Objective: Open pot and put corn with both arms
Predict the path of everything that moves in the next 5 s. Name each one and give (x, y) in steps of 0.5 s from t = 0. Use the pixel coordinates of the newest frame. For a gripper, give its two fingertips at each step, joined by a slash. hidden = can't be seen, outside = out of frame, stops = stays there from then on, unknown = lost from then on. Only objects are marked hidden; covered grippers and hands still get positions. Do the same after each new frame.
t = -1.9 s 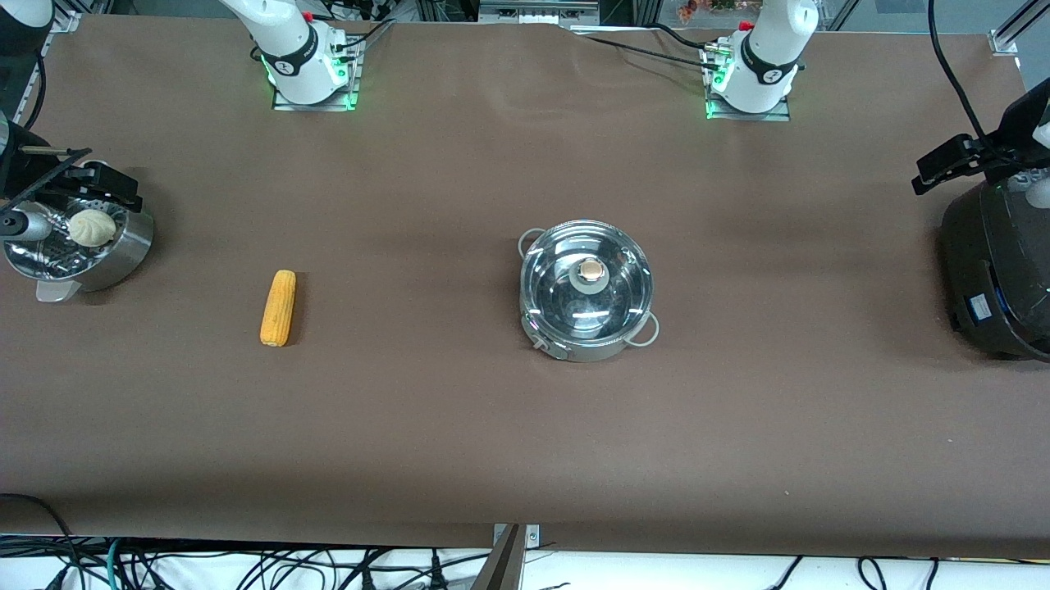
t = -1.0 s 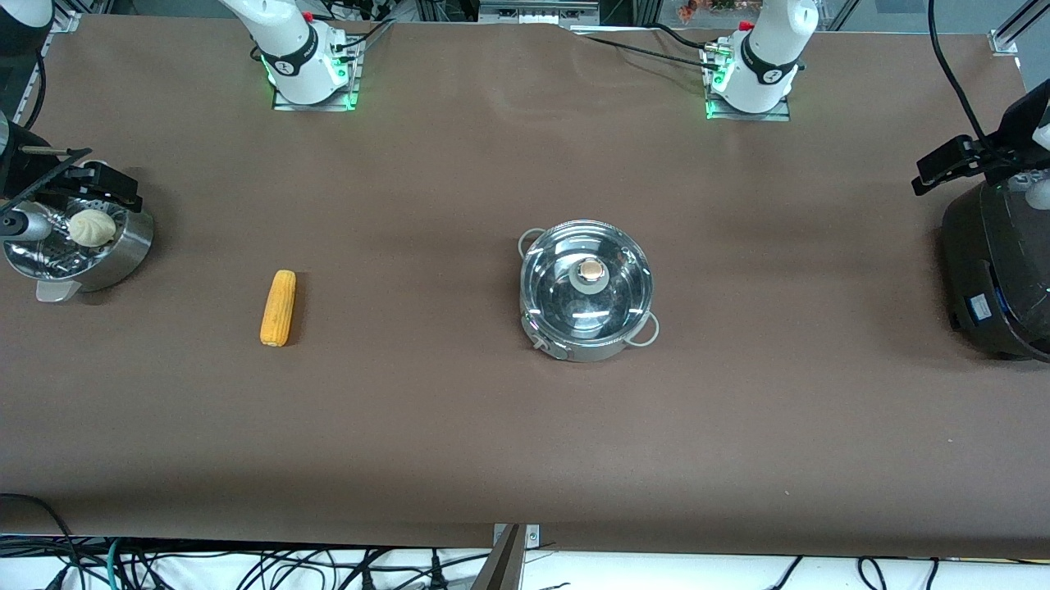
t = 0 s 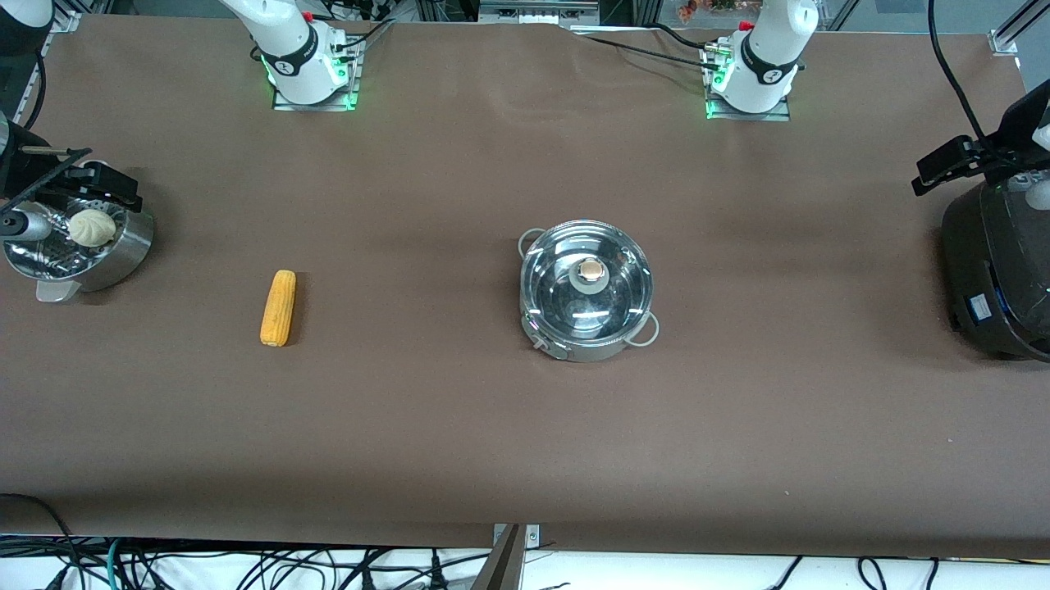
robot's left gripper: (917, 188)/(985, 179) (918, 188)/(986, 179) (918, 188)/(986, 179) (918, 188)/(986, 179) (917, 188)/(985, 180) (914, 188)/(983, 180) (909, 189)/(977, 182) (899, 190)/(967, 184) (848, 203)/(914, 202) (782, 205)/(841, 213) (662, 218)/(719, 215)
robot's right gripper: (69, 205)/(136, 206) (68, 205)/(136, 206) (66, 205)/(134, 208) (77, 217)/(142, 218) (103, 240)/(163, 241) (135, 281)/(190, 282) (222, 324)/(270, 327) (235, 329)/(280, 333) (248, 318)/(291, 322) stops

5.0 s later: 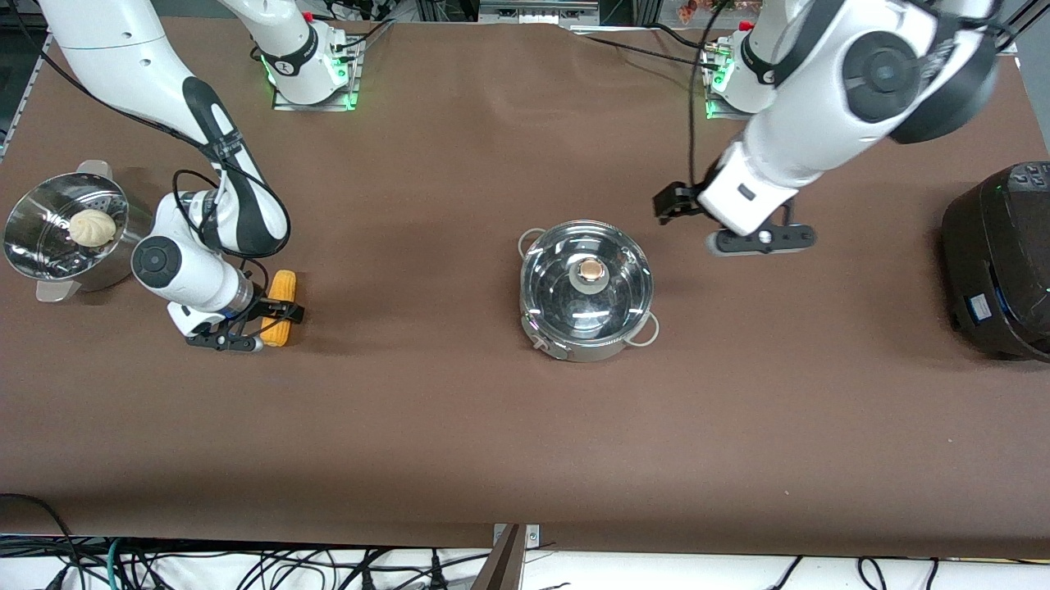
yellow corn cob: (279, 308) (279, 308) (279, 308) (279, 308) (279, 308) (280, 308) (281, 308) (275, 309) (286, 306) (306, 302) (354, 293)
glass pot lid with knob: (587, 280) (587, 280) (587, 280) (587, 280) (587, 280) (587, 280) (587, 280) (587, 280) (590, 280) (626, 284) (718, 291)
robot's left gripper: (665, 218)/(721, 215) (599, 243)/(652, 235) (564, 257)/(614, 250) (559, 266)/(607, 259) (562, 270)/(607, 265) (567, 275)/(612, 270) (571, 275)/(609, 271) (576, 276)/(602, 273) (577, 276)/(603, 273) (610, 277)/(638, 272) (715, 284)/(745, 283)
robot's right gripper: (255, 314)/(296, 318) (244, 321)/(285, 325) (250, 316)/(291, 320) (251, 313)/(292, 316) (256, 310)/(297, 313) (264, 310)/(297, 312) (271, 312)/(291, 313) (270, 314)/(285, 314) (279, 309)/(295, 309) (298, 308)/(315, 307) (346, 298)/(363, 297)

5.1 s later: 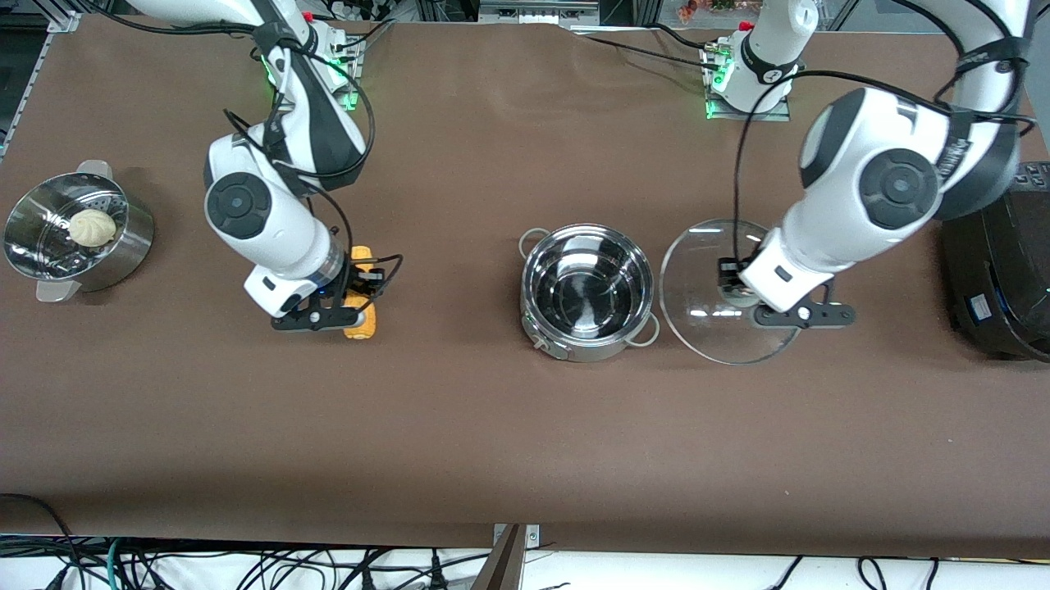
yellow corn cob: (361, 292) (449, 281) (523, 279) (564, 269) (579, 267) (580, 274) (579, 286) (577, 298) stops
glass pot lid with knob: (732, 292) (805, 292) (818, 312) (798, 323) (785, 326) stops
robot's left gripper: (728, 285)/(758, 285) (805, 285)/(833, 291) (820, 306)/(846, 312) (797, 319)/(821, 325) (786, 319)/(809, 325) (782, 316)/(825, 326) (809, 292)/(856, 301) (848, 271)/(902, 280) (916, 216)/(985, 227) (927, 195)/(1002, 202) (926, 199)/(1001, 203)
robot's right gripper: (352, 298)/(370, 297) (437, 284)/(455, 284) (516, 283)/(534, 284) (560, 267)/(578, 268) (576, 267)/(593, 268) (577, 273)/(592, 273) (561, 272)/(606, 273) (552, 272)/(601, 271) (495, 275)/(549, 270) (387, 286)/(447, 290) (228, 284)/(294, 290)

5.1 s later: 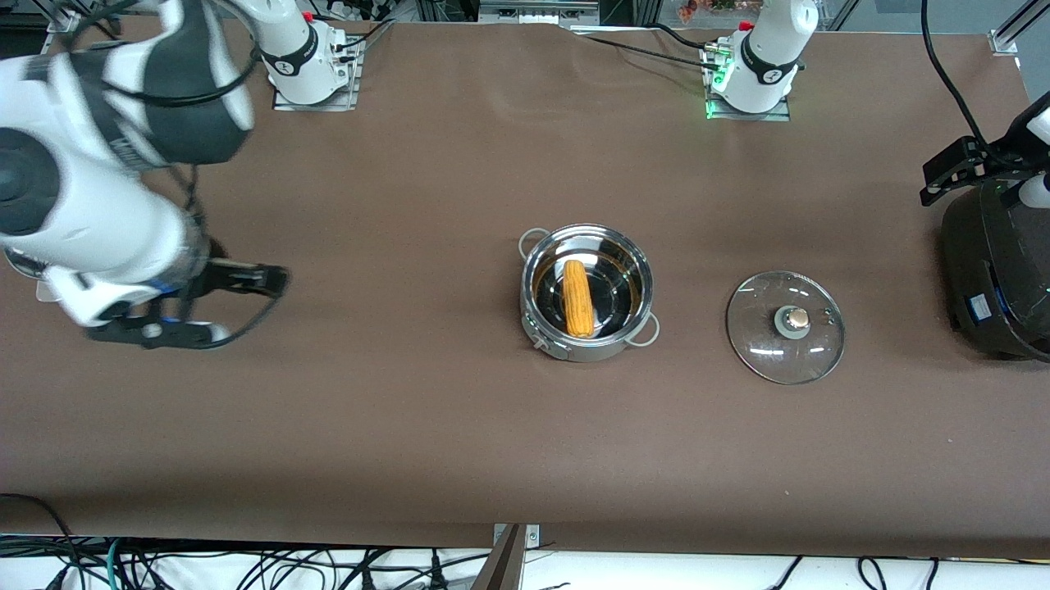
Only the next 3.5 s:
robot's right gripper: (207, 284)/(273, 291) (104, 284)/(169, 291) (76, 266)/(135, 275) (85, 204)/(140, 213) (90, 204)/(146, 215) (82, 220)/(142, 228) (92, 229)/(155, 235) (90, 232)/(153, 238)

